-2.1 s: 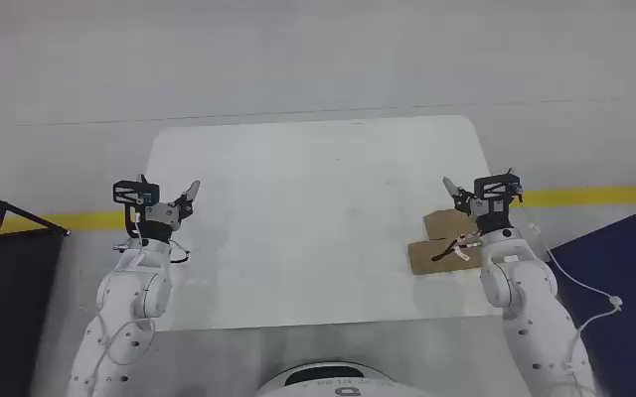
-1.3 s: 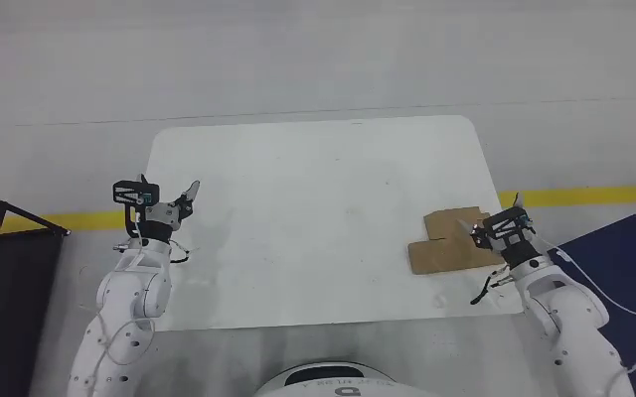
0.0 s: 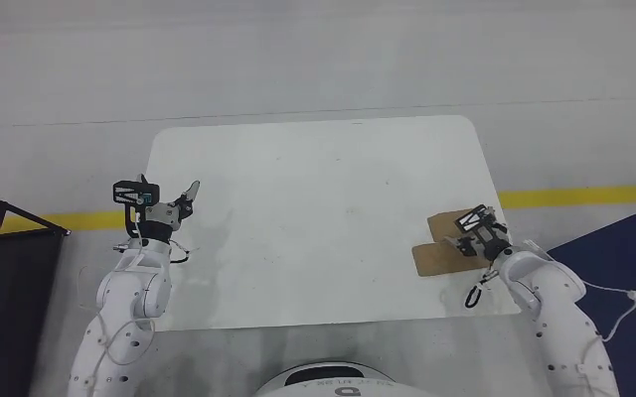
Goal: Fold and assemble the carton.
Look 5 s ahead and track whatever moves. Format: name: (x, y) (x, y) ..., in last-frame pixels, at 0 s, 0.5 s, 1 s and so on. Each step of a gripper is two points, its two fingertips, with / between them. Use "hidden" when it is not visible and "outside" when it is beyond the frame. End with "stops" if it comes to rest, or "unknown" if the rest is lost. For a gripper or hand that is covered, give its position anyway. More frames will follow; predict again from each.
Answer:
brown cardboard carton: (460, 244) (489, 240) (489, 240) (490, 240) (490, 240) (490, 240) (490, 239) (514, 217) (498, 189) (450, 173) (410, 148)
robot's left gripper: (139, 178)/(205, 186) (139, 178)/(205, 186) (139, 178)/(205, 186) (139, 178)/(205, 186) (139, 178)/(205, 186) (139, 178)/(205, 186) (139, 178)/(205, 186) (139, 178)/(205, 186) (139, 178)/(205, 186) (191, 171)/(247, 194) (243, 169)/(288, 204)
robot's right gripper: (443, 240)/(490, 210) (473, 234)/(525, 216) (543, 231)/(566, 239) (560, 228)/(560, 248) (538, 242)/(535, 260) (527, 248)/(526, 263) (527, 255)/(527, 255) (565, 224)/(564, 225) (564, 197)/(563, 197) (481, 173)/(481, 173) (464, 150)/(463, 150)

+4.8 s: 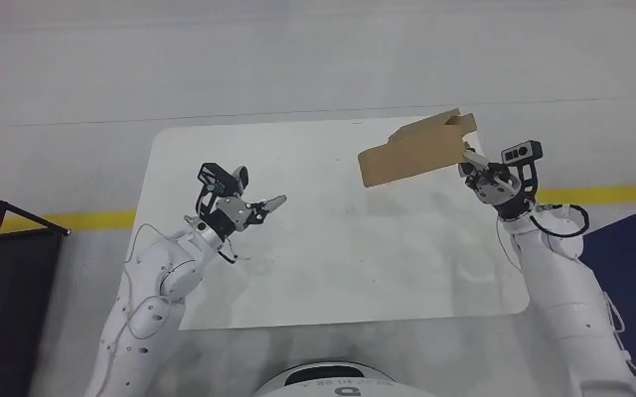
brown cardboard carton: (417, 150) (399, 146) (393, 123) (387, 133) (449, 79) (408, 118) (368, 157) (351, 165) (347, 157) (345, 148) (361, 157)
robot's left gripper: (244, 170)/(289, 205) (243, 173)/(278, 185) (276, 175)/(285, 169) (275, 177)/(285, 171) (275, 177)/(285, 171) (280, 163)/(297, 173) (317, 164)/(342, 203) (334, 169)/(355, 216) (339, 185)/(343, 194) (323, 168)/(322, 169) (346, 179)/(343, 175)
robot's right gripper: (464, 150)/(463, 151) (448, 146)/(447, 146) (444, 127)/(444, 128) (440, 131)/(439, 132) (458, 111)/(458, 112) (431, 127)/(430, 128) (392, 172)/(392, 172) (377, 184)/(377, 184) (379, 187)/(379, 187) (416, 160)/(414, 173) (526, 133)/(461, 163)

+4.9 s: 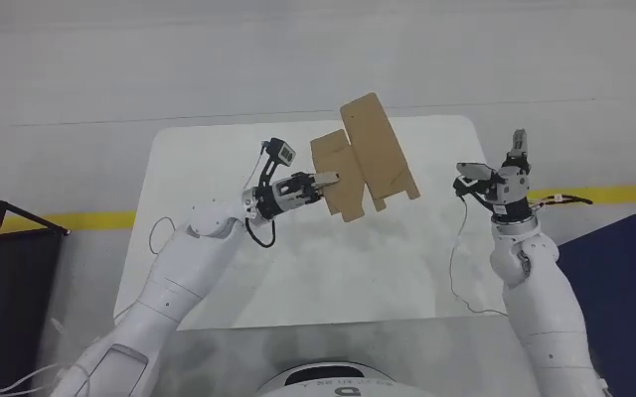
brown cardboard carton: (364, 159) (350, 147) (347, 172) (352, 213) (359, 235) (373, 188) (403, 133) (389, 143) (373, 163) (373, 164) (376, 158)
robot's left gripper: (343, 177)/(340, 173) (341, 172)/(339, 169) (331, 190)/(331, 188) (327, 228)/(325, 226) (337, 240)/(336, 238) (331, 217)/(329, 214) (308, 202)/(304, 191) (297, 161)/(296, 140) (314, 147)/(324, 126) (311, 151)/(322, 125) (317, 157)/(327, 134)
robot's right gripper: (522, 130)/(466, 158) (525, 135)/(458, 165) (459, 149)/(414, 187) (427, 155)/(401, 185) (388, 185)/(381, 200) (390, 175)/(390, 176) (449, 119)/(449, 119) (424, 133)/(424, 133) (399, 150)/(399, 151) (394, 154)/(394, 154) (397, 148)/(397, 148)

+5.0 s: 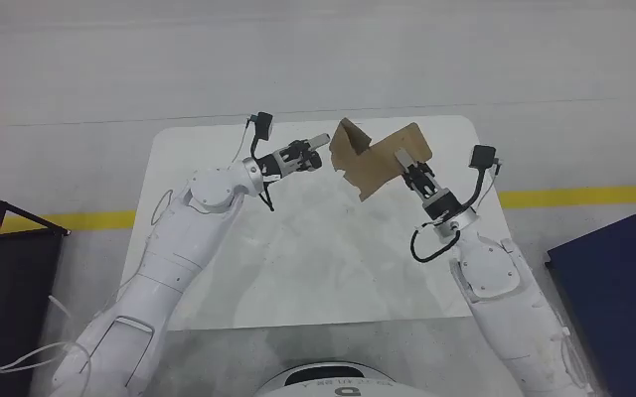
brown cardboard carton: (376, 158) (378, 159) (381, 161) (384, 147) (387, 128) (381, 120) (362, 134) (342, 153) (330, 166) (329, 177) (330, 186)
robot's left gripper: (317, 157)/(327, 134) (302, 143)/(318, 122) (338, 164)/(358, 152) (313, 149)/(329, 131) (245, 149)/(241, 125) (298, 174)/(308, 169) (321, 153)/(330, 151) (324, 148)/(335, 147) (329, 156)/(332, 156) (325, 170)/(328, 168) (316, 176)/(315, 172)
robot's right gripper: (397, 148)/(397, 148) (380, 154)/(381, 154) (396, 141)/(396, 142) (401, 134)/(402, 134) (440, 127)/(440, 128) (410, 131)/(409, 131) (402, 137)/(401, 137) (373, 161)/(372, 161) (368, 163)/(367, 164) (389, 140)/(367, 170) (454, 138)/(416, 162)

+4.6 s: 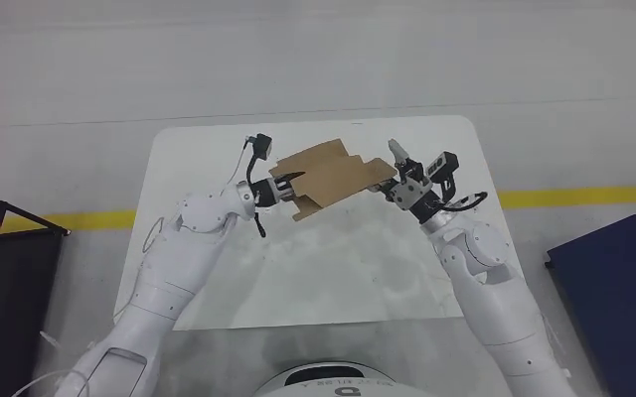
brown cardboard carton: (329, 179) (330, 188) (332, 196) (333, 203) (334, 202) (361, 179) (418, 130) (397, 151) (377, 163) (384, 155) (392, 148)
robot's left gripper: (325, 172)/(326, 169) (318, 183)/(318, 180) (326, 193)/(326, 190) (334, 196)/(335, 194) (335, 193)/(336, 190) (335, 192)/(337, 189) (294, 171)/(286, 160) (281, 142)/(289, 124) (329, 140)/(351, 124) (342, 147)/(366, 132) (338, 149)/(360, 134)
robot's right gripper: (395, 139)/(367, 174) (448, 144)/(415, 162) (387, 178)/(375, 191) (374, 194)/(364, 202) (358, 197)/(350, 206) (362, 180)/(362, 181) (443, 130)/(442, 130) (423, 145)/(422, 145) (398, 155)/(397, 155) (392, 142)/(391, 142) (401, 142)/(400, 142)

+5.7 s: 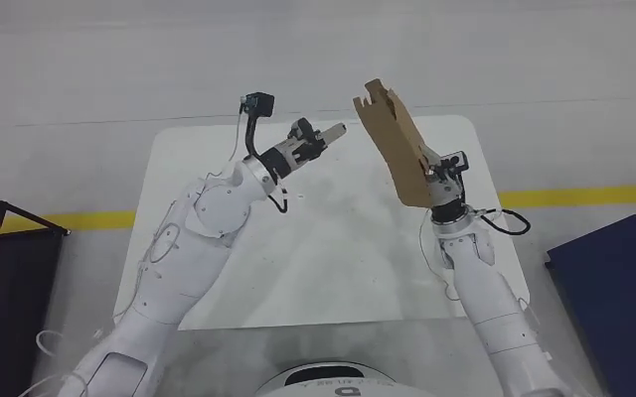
brown cardboard carton: (396, 145) (384, 161) (391, 160) (389, 165) (390, 168) (395, 164) (388, 170) (385, 170) stops
robot's left gripper: (310, 128)/(346, 131) (316, 110)/(365, 115) (318, 118)/(369, 128) (321, 127)/(372, 139) (317, 125)/(368, 137) (281, 132)/(326, 133) (318, 136)/(362, 147) (310, 127)/(355, 136) (310, 107)/(360, 123) (324, 104)/(376, 120) (319, 104)/(372, 123)
robot's right gripper: (419, 142)/(418, 142) (402, 157)/(401, 158) (411, 149)/(411, 149) (402, 156)/(402, 156) (410, 157)/(410, 157) (419, 154)/(418, 155) (405, 157)/(404, 158) (400, 159)/(399, 159) stops

